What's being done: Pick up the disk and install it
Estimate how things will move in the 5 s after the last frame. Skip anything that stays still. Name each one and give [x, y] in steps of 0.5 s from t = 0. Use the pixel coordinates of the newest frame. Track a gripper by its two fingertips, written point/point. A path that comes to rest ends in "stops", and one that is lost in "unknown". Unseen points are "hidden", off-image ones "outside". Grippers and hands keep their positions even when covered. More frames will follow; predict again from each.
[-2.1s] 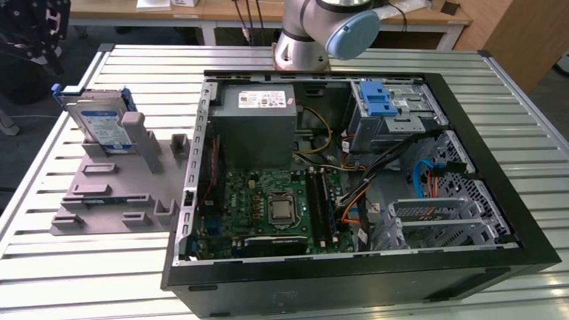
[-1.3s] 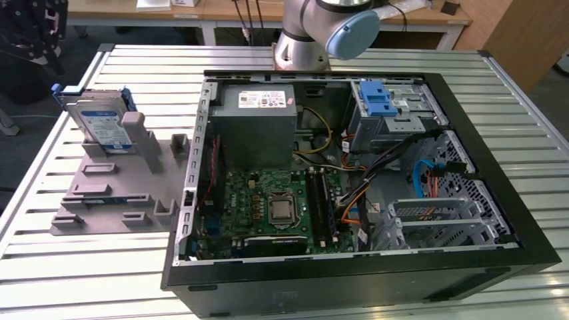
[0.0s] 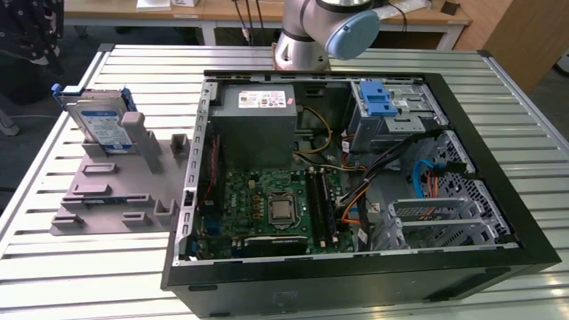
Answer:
gripper: [59, 76]/[59, 76] [59, 76]/[59, 76] [59, 76]/[58, 77] [59, 77]/[58, 77] [59, 78]/[58, 78] [62, 78]/[62, 78] [63, 78]/[62, 78] [63, 78]/[62, 78] [63, 79]/[63, 79] [67, 77]/[63, 84] [71, 75]/[62, 90]

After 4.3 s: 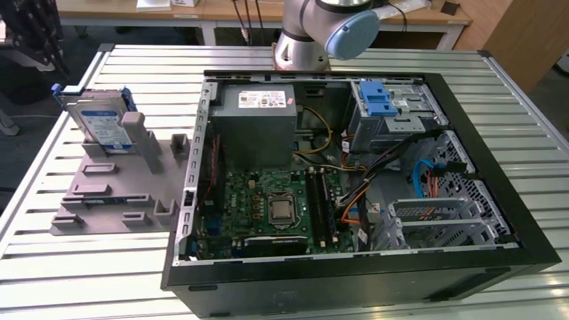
gripper: [65, 78]/[63, 82] [70, 76]/[63, 87] [74, 75]/[63, 92] [76, 80]/[66, 97] [79, 83]/[69, 100] [80, 83]/[70, 100] [80, 85]/[71, 103] [81, 88]/[72, 105] [82, 90]/[74, 107] [83, 92]/[75, 110] [84, 96]/[76, 113]

